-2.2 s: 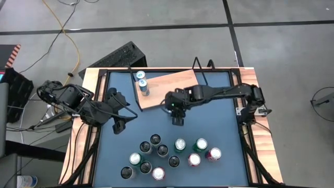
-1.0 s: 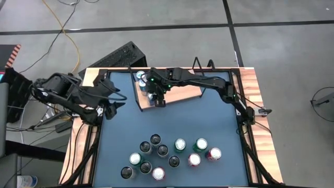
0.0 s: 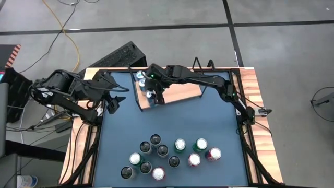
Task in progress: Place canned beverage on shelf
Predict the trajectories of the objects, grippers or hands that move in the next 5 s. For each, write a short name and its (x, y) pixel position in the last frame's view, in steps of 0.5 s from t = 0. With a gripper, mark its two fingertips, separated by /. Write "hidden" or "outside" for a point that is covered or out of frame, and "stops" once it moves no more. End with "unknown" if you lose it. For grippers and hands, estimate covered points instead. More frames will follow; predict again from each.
robot's left gripper: (120, 86)/(126, 98) (120, 86)/(126, 97) (119, 85)/(125, 97) (118, 84)/(124, 96) (117, 82)/(124, 93) stops
robot's right gripper: (149, 98)/(148, 90) (154, 86)/(154, 79) (159, 94)/(159, 94) (157, 98)/(157, 98) (156, 101)/(156, 101) (153, 97)/(153, 97) (155, 99)/(155, 99) (152, 98)/(152, 98) (153, 93)/(153, 93) (151, 100)/(151, 100) (150, 100)/(150, 100)

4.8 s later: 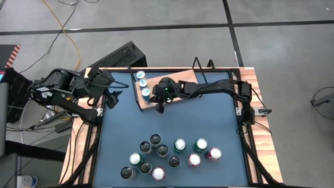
robot's left gripper: (116, 81)/(123, 92) (115, 80)/(122, 92) (115, 80)/(122, 92) (117, 82)/(124, 93) (133, 86)/(138, 95) (147, 92)/(148, 95) (147, 96)/(147, 96) (147, 95)/(147, 95) (143, 87)/(143, 87) (130, 88)/(131, 90) (123, 92)/(124, 99)
robot's right gripper: (150, 101)/(150, 101) (150, 98)/(150, 98) (151, 96)/(151, 96) (153, 93)/(153, 93) (163, 77)/(163, 77) (168, 74)/(168, 74) (169, 75)/(169, 75) (169, 75)/(169, 75) (181, 90)/(181, 90) (192, 129)/(193, 123) (198, 138)/(202, 129)

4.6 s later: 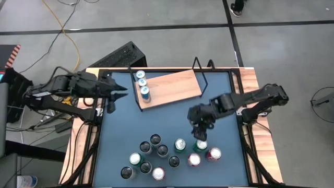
green soda can: (200, 146) hidden hidden hidden hidden hidden hidden hidden (180, 87) (172, 87) (167, 90)
robot's left gripper: (127, 90)/(128, 94) (123, 93)/(124, 100) (122, 94)/(123, 101) (121, 94)/(122, 101) (121, 94)/(122, 101) (121, 94)/(122, 101) (121, 93)/(122, 100) (120, 91)/(122, 99) (120, 89)/(122, 96) (119, 86)/(122, 93) (118, 85)/(122, 91)
robot's right gripper: (192, 133)/(194, 125) (198, 140)/(202, 131) (197, 148)/(200, 139) (196, 148)/(201, 138) (198, 149)/(203, 138) (198, 149)/(202, 139) (198, 143)/(201, 133) (189, 116)/(191, 106) (182, 92)/(184, 83) (173, 87)/(172, 78) (170, 94)/(168, 85)

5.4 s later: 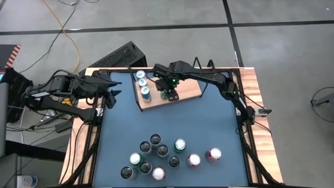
green soda can: (165, 92) (165, 92) (165, 92) (165, 91) (165, 91) (165, 91) (162, 89) (160, 86) (159, 84) (158, 82) (158, 81)
robot's right gripper: (167, 96)/(165, 87) (163, 94)/(161, 82) (167, 80)/(167, 70) (176, 80)/(176, 80) (171, 94)/(171, 94) (170, 91)/(170, 91) (164, 93)/(164, 93) (164, 89)/(164, 89) (164, 84)/(164, 84) (163, 79)/(163, 79) (164, 78)/(164, 78)

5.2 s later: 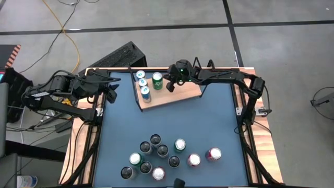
robot's left gripper: (114, 79)/(119, 84) (114, 79)/(119, 84) (114, 79)/(119, 84) (114, 79)/(119, 84) (114, 79)/(119, 84) (114, 78)/(119, 83) (114, 80)/(119, 85) (114, 81)/(119, 86) (118, 85)/(122, 91) (120, 87)/(124, 94) (120, 88)/(123, 95)
robot's right gripper: (163, 77)/(163, 77) (166, 76)/(166, 76) (162, 82)/(162, 82) (160, 81)/(160, 81) (157, 84)/(157, 84) (157, 80)/(157, 80) (166, 86)/(166, 86) (188, 118)/(186, 112) (184, 142)/(182, 130) (180, 151)/(176, 138) (178, 151)/(175, 138)

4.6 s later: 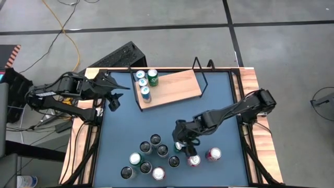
green soda can: (180, 146) (180, 146) (180, 143) (178, 127) (172, 98) (164, 87) (159, 87) (159, 89) stops
robot's right gripper: (179, 151)/(176, 138) (180, 151)/(177, 138) (180, 147)/(179, 137) (179, 130)/(179, 121) (170, 100)/(171, 91) (164, 91)/(164, 81) (158, 91)/(157, 81) (159, 93)/(157, 84) stops

